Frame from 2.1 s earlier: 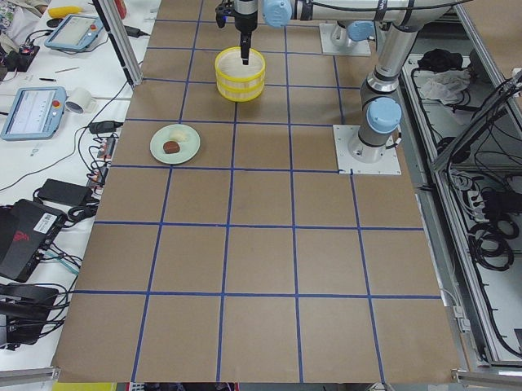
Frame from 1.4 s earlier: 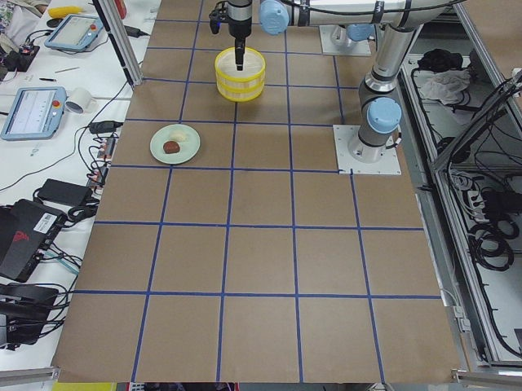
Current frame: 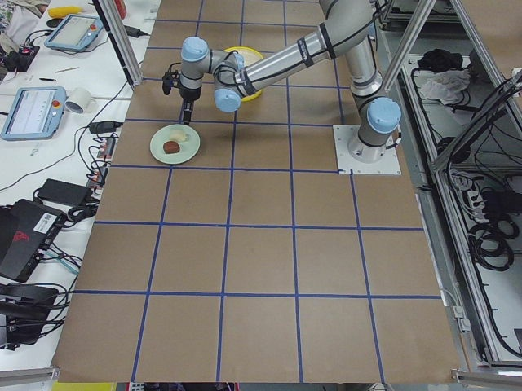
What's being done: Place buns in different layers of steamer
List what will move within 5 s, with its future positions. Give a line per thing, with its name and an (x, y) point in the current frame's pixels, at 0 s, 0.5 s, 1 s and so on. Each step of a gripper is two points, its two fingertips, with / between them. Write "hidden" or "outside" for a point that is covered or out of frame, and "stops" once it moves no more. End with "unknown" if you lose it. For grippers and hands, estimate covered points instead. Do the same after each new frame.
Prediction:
white bun: (178, 136) (178, 136) (178, 136) (178, 136) (178, 136) (178, 136) (178, 132) (182, 123) (190, 102) (200, 88) (212, 80)
yellow steamer layer: (240, 68) (240, 68) (240, 68) (240, 68) (240, 68) (240, 68) (240, 68) (240, 67) (241, 66) (244, 47) (247, 25)
robot's left gripper: (187, 124)/(189, 108) (180, 133)/(182, 118) (178, 138)/(180, 124) (178, 139)/(180, 126) (179, 138)/(180, 128) (179, 140)/(180, 131) (180, 135)/(181, 133) (182, 123)/(182, 122) (191, 104)/(191, 102) (202, 85)/(202, 84) (214, 79)/(214, 78)
robot's right gripper: outside outside (254, 0)/outside (249, 20)/(254, 9) (244, 51)/(247, 39) (243, 59)/(244, 46) (241, 62)/(241, 51) (243, 57)/(243, 50) (243, 54)/(243, 52) (242, 35)/(243, 33) (246, 4)/(246, 3)

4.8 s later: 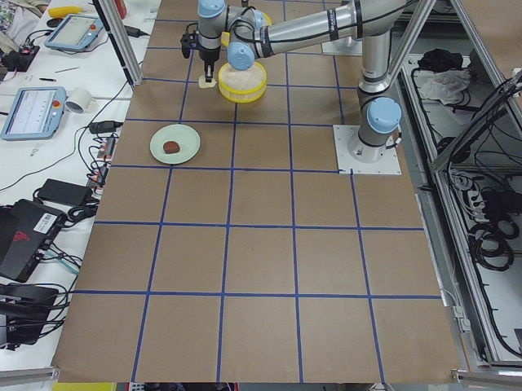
white bun: (207, 81) (220, 79) (233, 76) (243, 76) (244, 80) (246, 82) hidden hidden hidden hidden hidden
yellow steamer layer: (246, 29) (249, 19) (251, 9) (253, 2) (252, 3) (249, 9) (246, 23) (242, 43) (238, 61) (240, 64) (241, 68)
robot's left gripper: (209, 82)/(209, 81) (225, 69)/(224, 67) (240, 66)/(240, 65) (241, 73)/(241, 72) (241, 78)/(240, 63) (238, 78)/(237, 62) (219, 83)/(218, 67) (201, 106)/(202, 89) (188, 131)/(189, 114) (181, 147)/(182, 130) (177, 152)/(177, 135)
robot's right gripper: (245, 15)/(245, 14) outside outside outside outside outside (245, 5)/(245, 4) (239, 26)/(240, 25) (241, 47)/(241, 46) (243, 51)/(243, 50) (244, 54)/(244, 53)

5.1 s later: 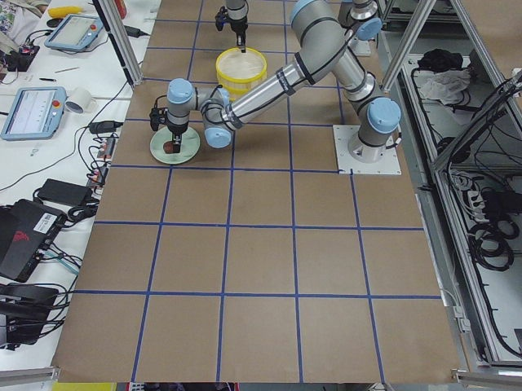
brown bun: (171, 147) (171, 143) (171, 138) (176, 122) (186, 96) (201, 71) (220, 56) (235, 58) (240, 62) (246, 67) (246, 68)
robot's left gripper: (176, 152)/(177, 135) (175, 155)/(176, 140) (175, 146)/(176, 142) (180, 130)/(180, 126) (191, 98)/(191, 95) (204, 74)/(204, 72) (225, 57)/(224, 54) (241, 62)/(240, 60) (248, 69)/(247, 59) (249, 68)/(247, 51) (234, 64)/(234, 46)
robot's right gripper: (244, 54)/(244, 53) (244, 53)/(244, 52) (245, 54)/(245, 52) (245, 54)/(245, 52) (244, 56)/(245, 44) (237, 32)/(239, 21) (239, 3)/outside outside stops

